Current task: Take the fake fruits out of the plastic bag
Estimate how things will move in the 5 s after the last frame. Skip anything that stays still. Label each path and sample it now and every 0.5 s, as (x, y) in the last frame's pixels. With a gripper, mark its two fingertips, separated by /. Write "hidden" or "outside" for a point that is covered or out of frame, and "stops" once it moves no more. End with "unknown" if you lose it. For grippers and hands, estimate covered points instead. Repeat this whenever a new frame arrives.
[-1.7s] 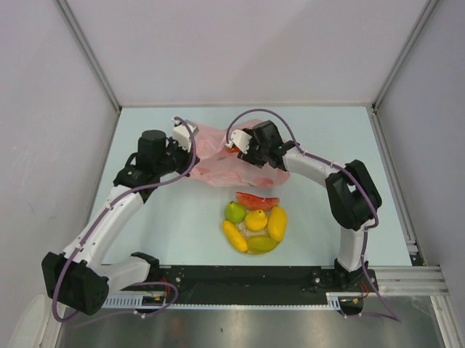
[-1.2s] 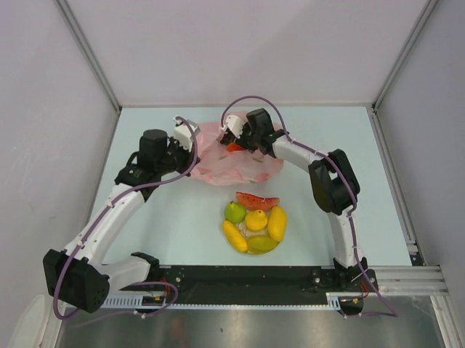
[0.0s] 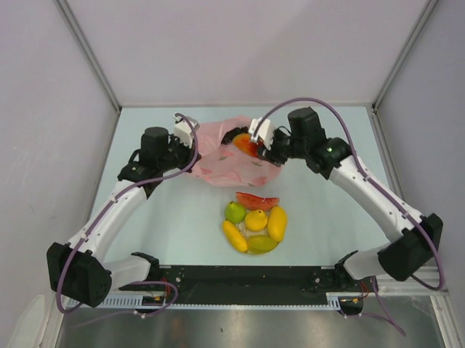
red-orange mango: (248, 145) (248, 206) (248, 226) (246, 231) (246, 231) stops
robot's left gripper: (200, 156)/(200, 156) (202, 150)/(202, 150) (200, 149)/(200, 149) (194, 155)/(194, 155) (187, 155)/(187, 155) (187, 156)/(187, 156) (189, 157)/(189, 157) (192, 154)/(192, 154) (195, 156)/(195, 156) (200, 158)/(200, 158) (205, 153)/(205, 154)
robot's right gripper: (259, 156)/(262, 146) (263, 210)/(262, 200) (261, 233)/(263, 225) (254, 236)/(258, 230) (252, 236)/(257, 230) (252, 236)/(260, 227) (258, 230)/(264, 219) (261, 154)/(266, 150) (248, 150)/(252, 148) (265, 158)/(269, 154) (277, 156)/(280, 153)

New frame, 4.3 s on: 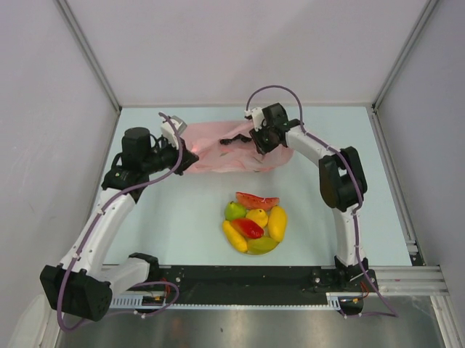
pink plastic bag: (235, 148) (240, 149) (243, 150) (246, 150) (246, 147) (246, 147) (248, 146) (250, 145) (251, 141) stops
dark grape bunch: (238, 138) (239, 140) (240, 141) (246, 140) (248, 137) (249, 135) (254, 132) (254, 137) (255, 158) (254, 182) (246, 192)
robot's left gripper: (198, 157)/(198, 157) (204, 155)/(204, 155) (202, 148)/(202, 148) (216, 151)/(216, 151) (215, 153)/(215, 153) (216, 153)/(216, 153) (215, 152)/(215, 152) (218, 142)/(218, 142) (219, 129)/(219, 129) (219, 133)/(219, 133) (220, 137)/(220, 137)
robot's right gripper: (259, 151)/(263, 148) (280, 161)/(284, 158) (260, 153)/(264, 149) (260, 147)/(264, 142) (256, 138)/(261, 133) (259, 137)/(259, 136) (259, 130)/(259, 130) (257, 132)/(257, 132) (265, 135)/(265, 135) (264, 166)/(264, 166) (253, 180)/(253, 180)

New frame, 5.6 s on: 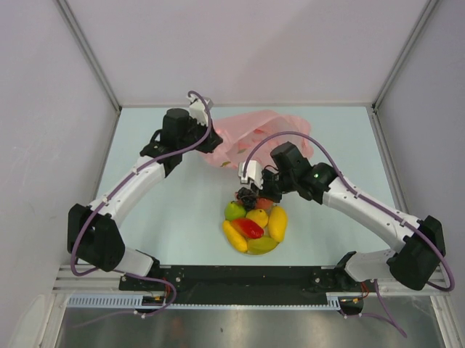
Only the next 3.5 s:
pink plastic bag: (257, 139) (258, 140) (258, 141) (254, 141) (253, 147) (251, 149) (257, 147) (257, 142)
dark grape bunch: (248, 198) (254, 202) (262, 204) stops
robot's left gripper: (222, 140)/(222, 140) (225, 141)/(225, 141) (227, 143)/(227, 143) (220, 138)/(237, 144) (194, 99)/(219, 109) (175, 158)/(195, 162) (214, 172)/(214, 172) (190, 141)/(203, 141)
robot's right gripper: (255, 196)/(255, 196) (259, 198)/(258, 198) (265, 205)/(265, 204) (270, 172)/(284, 149) (316, 135)/(342, 132) (337, 151)/(362, 158) (333, 151)/(357, 158) (335, 157)/(359, 164)

